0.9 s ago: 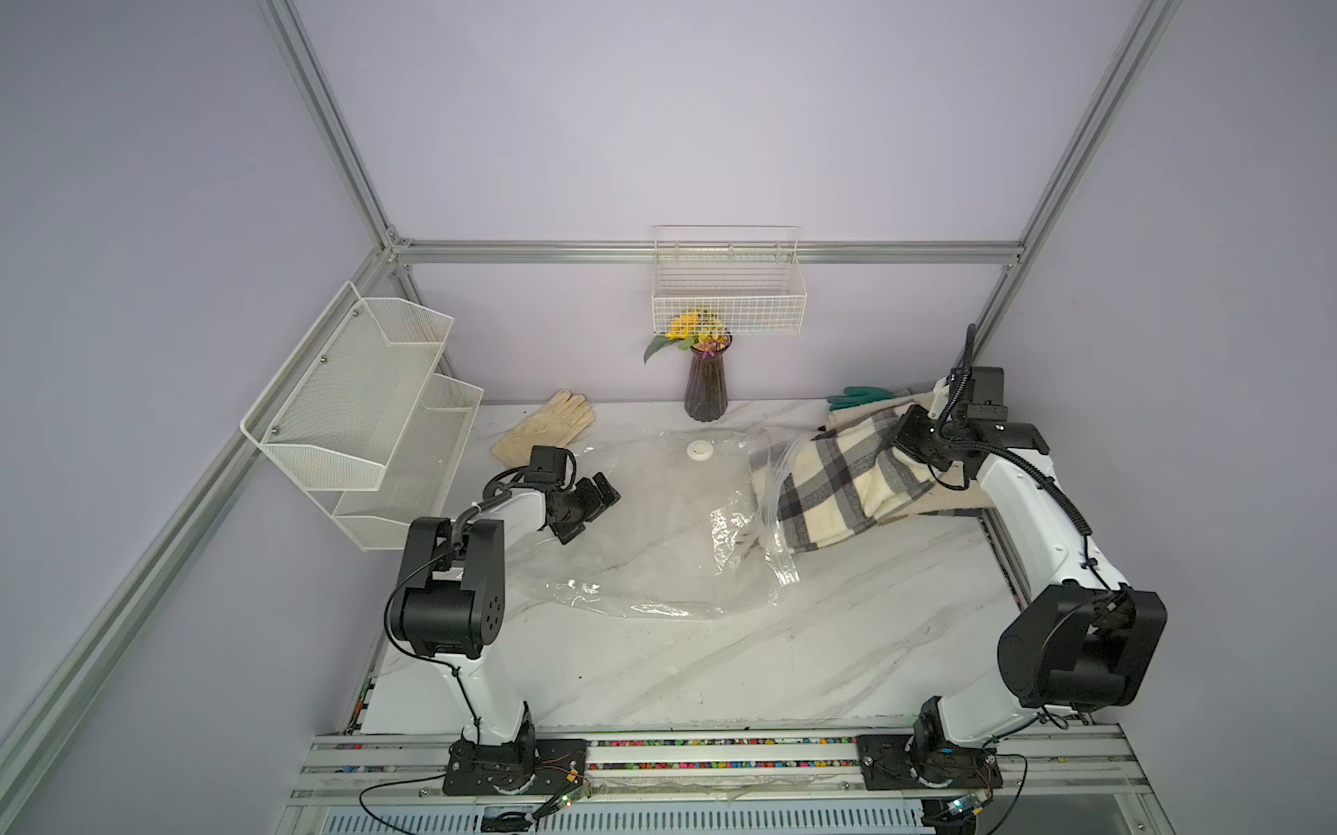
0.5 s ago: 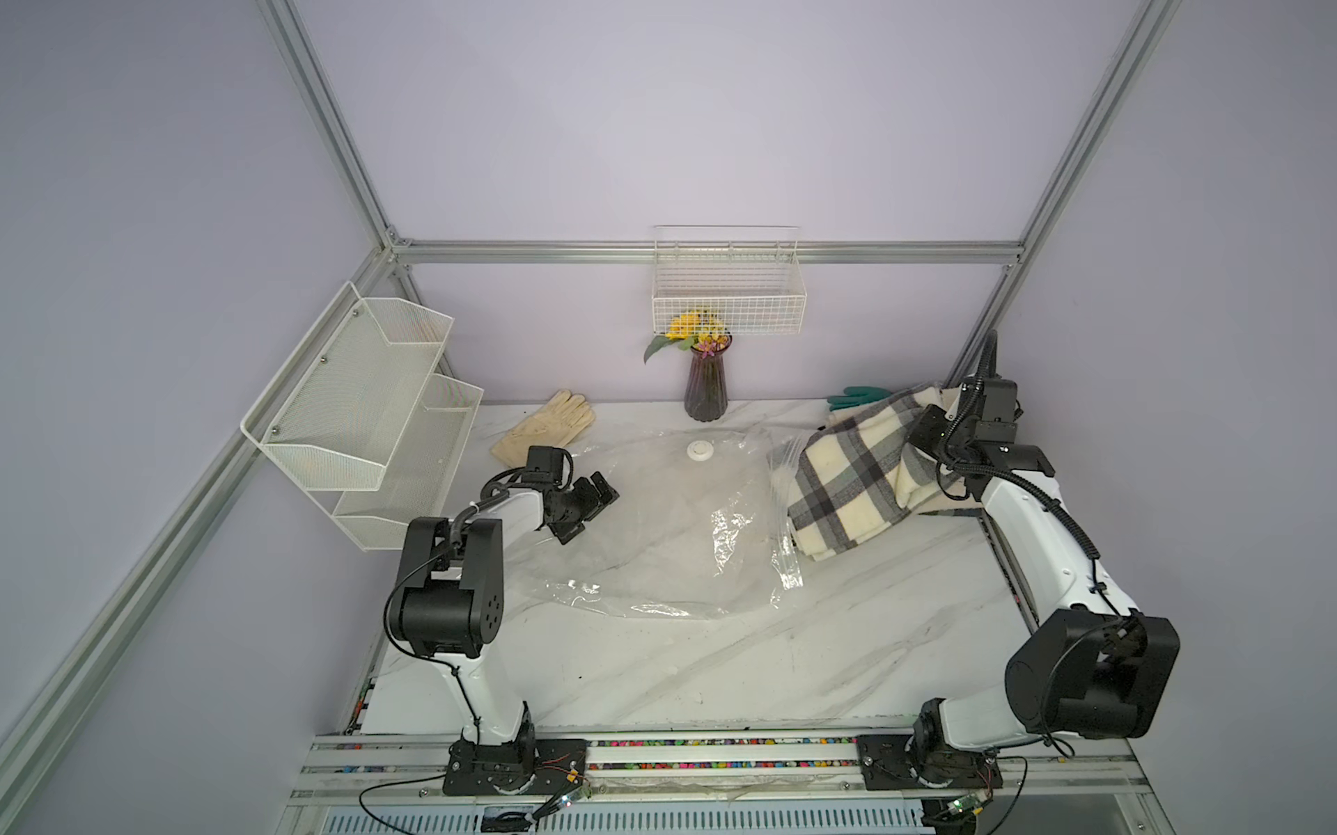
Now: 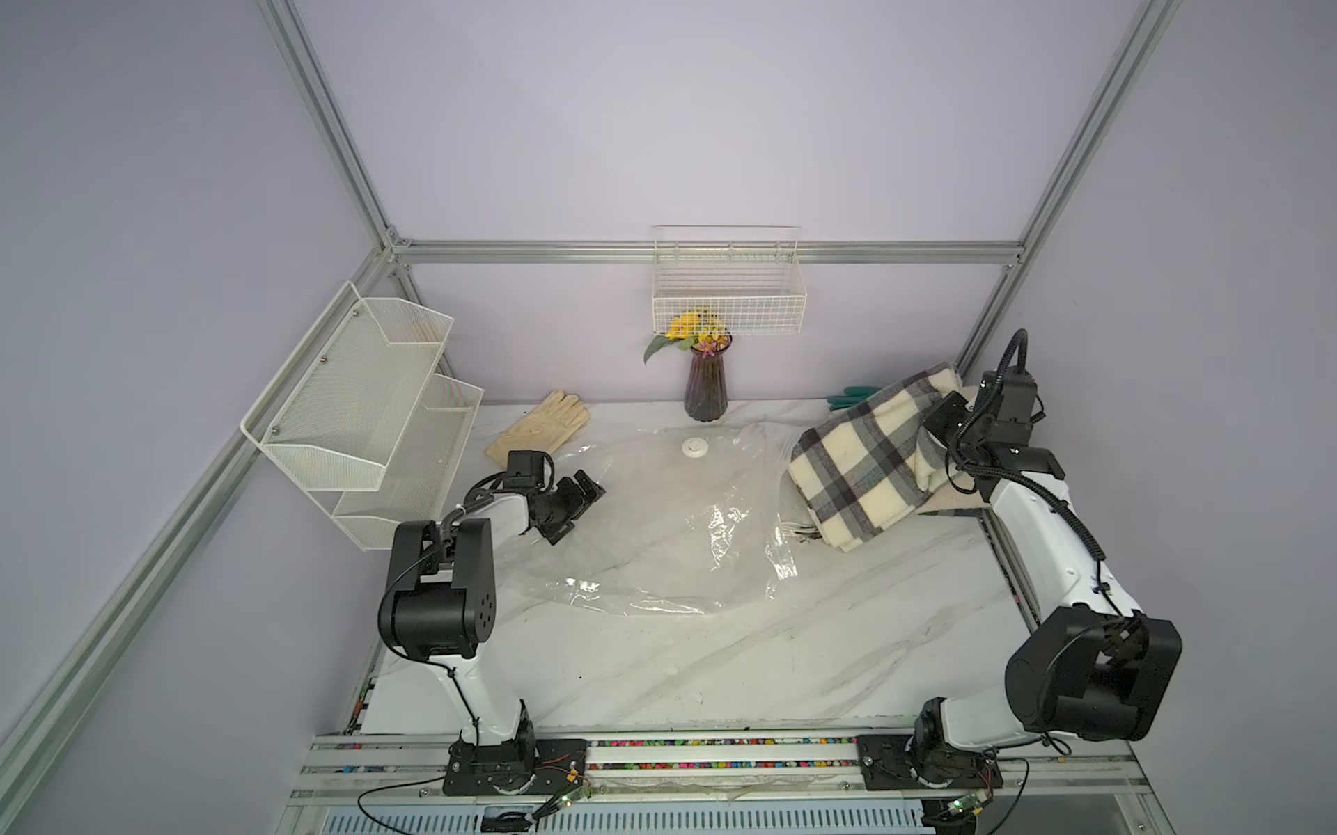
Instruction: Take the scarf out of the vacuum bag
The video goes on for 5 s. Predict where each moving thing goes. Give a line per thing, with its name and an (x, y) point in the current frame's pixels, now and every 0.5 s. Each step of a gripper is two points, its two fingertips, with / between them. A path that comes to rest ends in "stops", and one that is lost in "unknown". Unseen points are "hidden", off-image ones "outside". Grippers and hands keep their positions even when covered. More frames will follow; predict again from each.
cream and grey plaid scarf: (879, 457) (890, 440) (913, 437) (921, 442) (930, 452) stops
clear plastic vacuum bag: (650, 520) (648, 518) (648, 518) (648, 518) (648, 518) (646, 519) (644, 520) (643, 526) (645, 535) (657, 540) (666, 543)
robot's left gripper: (573, 528)/(602, 496) (566, 529)/(595, 496) (566, 529)/(595, 496) (566, 529)/(595, 496) (566, 529)/(595, 496) (562, 535)/(592, 502) (551, 462)/(591, 437) (549, 501)/(591, 476) (494, 466)/(547, 446) (475, 516)/(527, 496) (498, 519)/(549, 511)
robot's right gripper: (938, 409)/(942, 412) (950, 391)/(953, 395) (984, 382)/(987, 387) (991, 391)/(998, 399) (986, 375)/(1018, 417) (983, 374)/(1014, 416) (777, 396)/(811, 415) (733, 488)/(767, 506) (748, 529)/(786, 546) (767, 453)/(809, 460) (859, 490)/(910, 503)

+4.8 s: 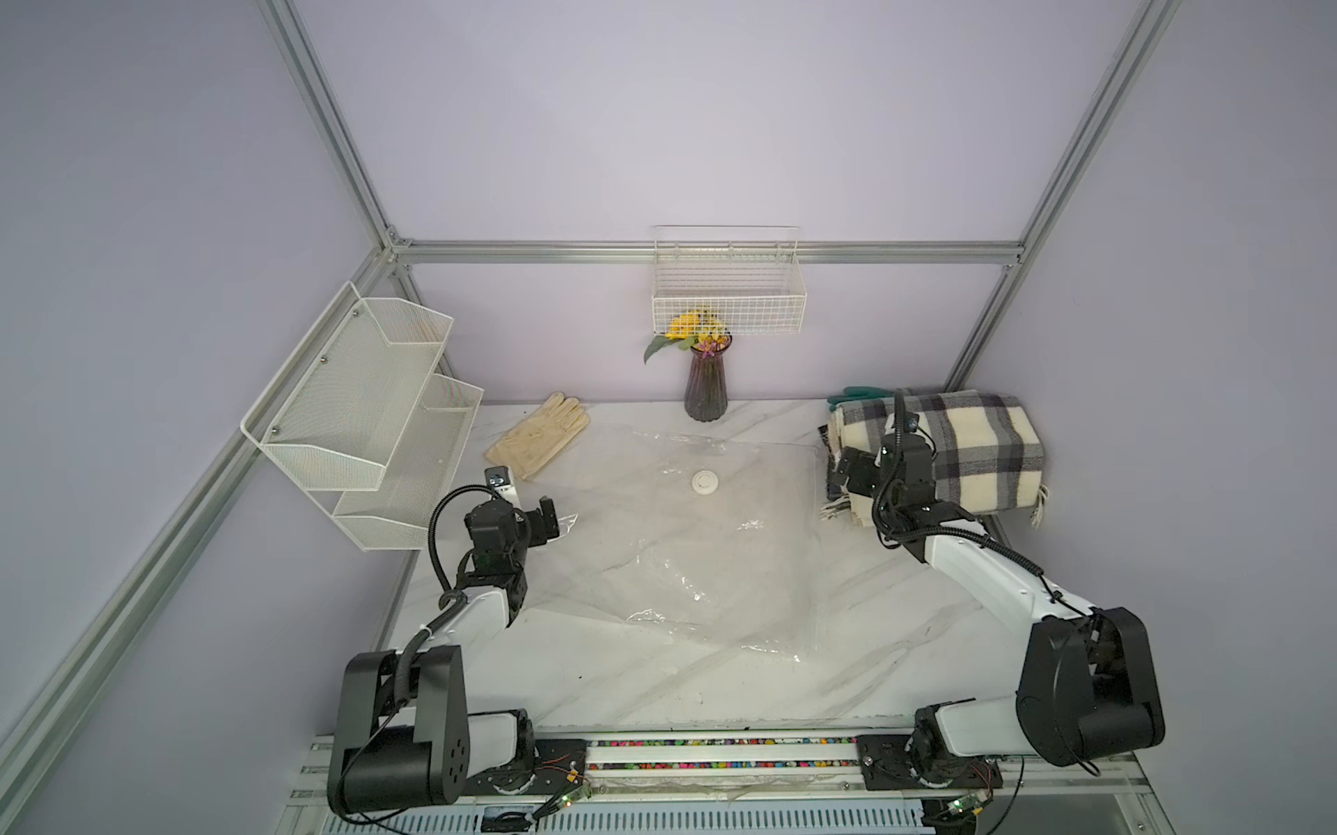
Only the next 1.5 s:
robot's right gripper: (845, 453)/(895, 466) (854, 498)/(904, 504) (843, 505)/(890, 509) (844, 504)/(891, 508)

